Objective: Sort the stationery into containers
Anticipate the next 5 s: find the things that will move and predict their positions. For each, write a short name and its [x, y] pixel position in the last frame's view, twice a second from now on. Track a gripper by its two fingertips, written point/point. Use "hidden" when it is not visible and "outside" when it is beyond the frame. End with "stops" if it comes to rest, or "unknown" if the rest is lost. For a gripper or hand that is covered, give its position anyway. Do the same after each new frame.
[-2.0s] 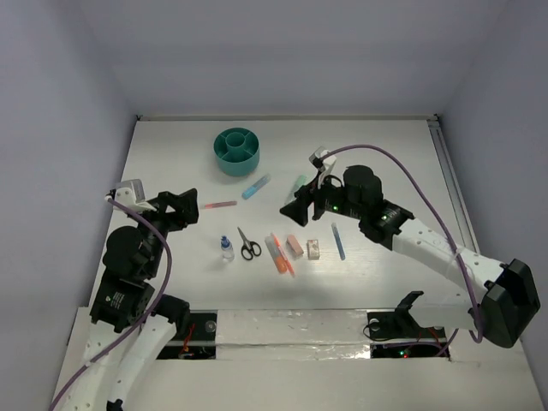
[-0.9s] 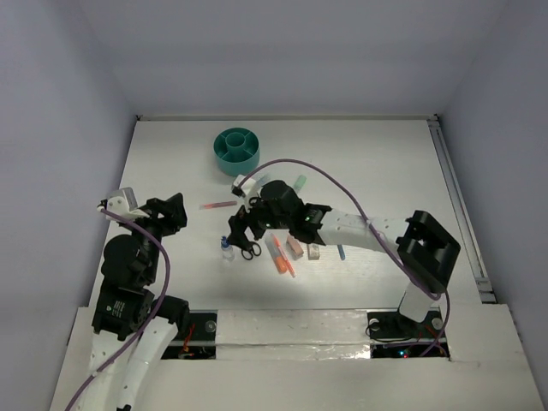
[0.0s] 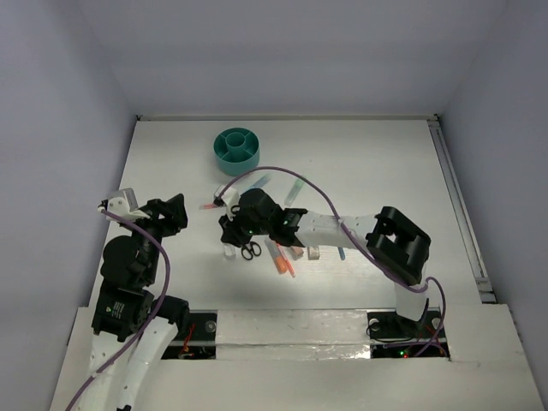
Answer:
clear bottle with blue cap: [229, 247] [225, 156] [237, 125] [237, 135] [236, 142] stops
green highlighter: [295, 190] [295, 190] [295, 190] [295, 190] [295, 190] [295, 190] [295, 190] [294, 189] [292, 189] [295, 189] [285, 174]
robot's right gripper: [221, 239]/[224, 234] [222, 149]/[227, 145] [236, 114]/[241, 111] [235, 124]/[240, 122] [230, 135]/[246, 129] [272, 125]/[272, 125] [295, 174]/[314, 173] [290, 182]/[304, 183] [287, 183]/[299, 181] [292, 181]/[297, 180] [277, 147]/[283, 146]

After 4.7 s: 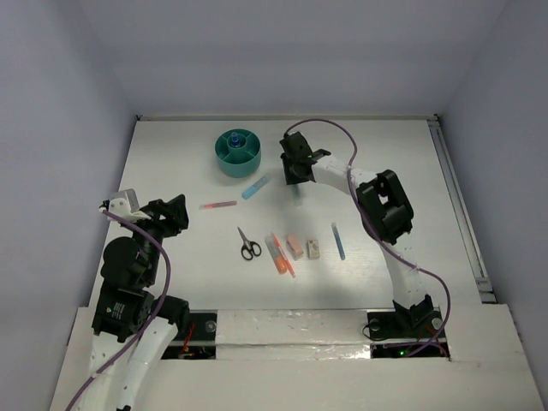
green highlighter: [295, 188] [279, 164] [262, 140] [253, 131] [253, 136] [253, 141] stops
blue highlighter: [256, 186] [256, 186] [256, 186] [256, 186] [256, 186] [256, 186] [256, 186] [258, 185] [266, 185] [276, 183] [283, 179]
robot's left gripper: [162, 198]/[181, 194] [161, 198]/[181, 194] [162, 198]/[181, 193] [162, 198]/[181, 193] [162, 197]/[182, 193] [171, 194]/[173, 194] stops
robot's right gripper: [291, 180]/[297, 178] [267, 118]/[273, 118] [252, 113]/[257, 112] [246, 117]/[252, 116] [252, 127]/[258, 125] [236, 156]/[236, 156] [251, 178]/[269, 176] [253, 180]/[270, 179] [266, 180]/[275, 178] [269, 178]/[279, 174] [278, 173]/[284, 172]

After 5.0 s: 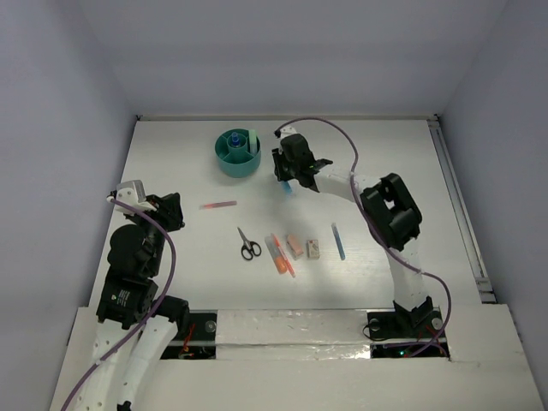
blue highlighter: [283, 179] [264, 135] [256, 125] [255, 131] [254, 140] [255, 140] [255, 140] [254, 140] [254, 140] [254, 140] hidden
pink pen: [218, 205] [218, 205] [218, 205] [218, 205] [218, 205] [218, 205] [218, 205] [218, 205] [220, 205] [222, 186] [219, 145]
robot's right gripper: [278, 170]/[283, 169] [258, 112]/[264, 111] [249, 114]/[254, 113] [249, 117]/[254, 115] [247, 134]/[259, 130] [252, 117]/[252, 117] [206, 204]/[211, 193] [207, 211]/[214, 194] [212, 207]/[216, 199] [221, 209]/[222, 207] [215, 140]/[217, 138]

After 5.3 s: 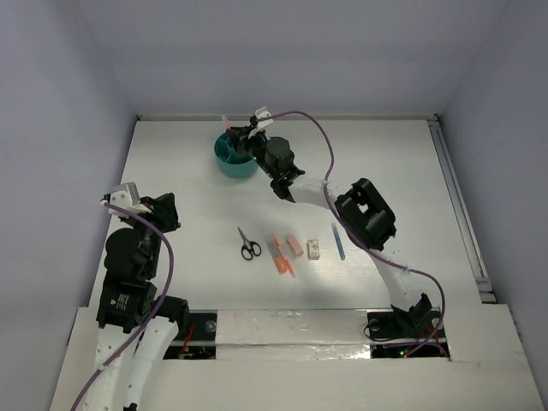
pink pen: [232, 134] [236, 135] [245, 133] [248, 138] [248, 145] [249, 156] stops
blue pen: [338, 241] [338, 241] [338, 241] [338, 241] [338, 241] [338, 241] [338, 241] [338, 241] [338, 241] [336, 232] [271, 156]
robot's right gripper: [228, 128]/[230, 127] [233, 130]/[235, 129] [243, 126]/[245, 126] [249, 132]/[251, 132] [247, 137]/[249, 136] [238, 144]/[255, 140] [272, 168]/[272, 168] [329, 211]/[347, 212] [333, 229]/[344, 229] [336, 219]/[337, 219] [274, 134]/[276, 134]

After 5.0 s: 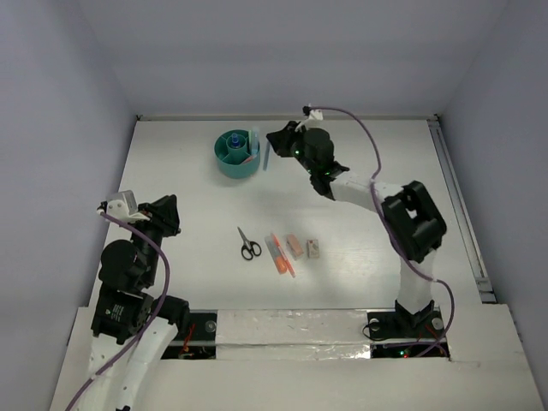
blue pen: [267, 152] [243, 136] [244, 142] [251, 154] [251, 158] [251, 158] [251, 158] [251, 158] [251, 158] [251, 158] hidden
orange pen: [283, 254] [283, 254] [283, 254] [283, 254] [283, 254] [283, 254] [282, 254] [282, 255] [282, 256] [283, 256] [272, 227]
robot's right gripper: [270, 134]/[272, 134] [248, 119]/[249, 119] [247, 126]/[249, 126] [247, 133]/[256, 131] [269, 192]/[269, 192] [276, 234]/[280, 231] [280, 240]/[283, 239] [279, 242]/[283, 240] [274, 242]/[278, 240] [272, 246]/[276, 243] [276, 236]/[276, 236]

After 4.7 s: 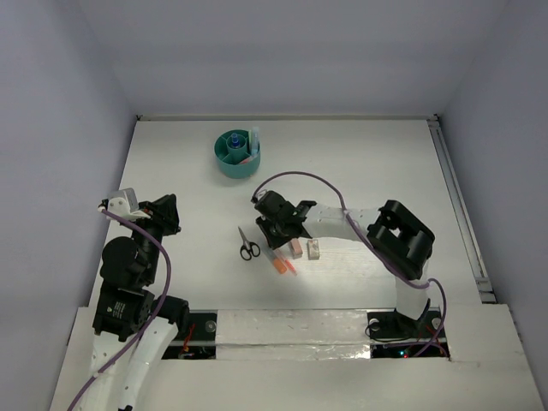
orange pen: [283, 256] [266, 213] [250, 170] [246, 152] [245, 145] [246, 146] [248, 154] stops
orange highlighter: [273, 258] [273, 258] [273, 258] [273, 258] [273, 258] [273, 258] [273, 258] [273, 258] [273, 258] [279, 254] [273, 191]
robot's right gripper: [271, 244]/[275, 241] [277, 233]/[277, 233] [249, 155]/[249, 155] [244, 114]/[244, 114] [248, 114]/[248, 114] [240, 130]/[254, 130] [255, 128]/[255, 128] [265, 236]/[278, 228] [264, 255]/[276, 246] [269, 244]/[274, 240] [254, 194]/[260, 190]

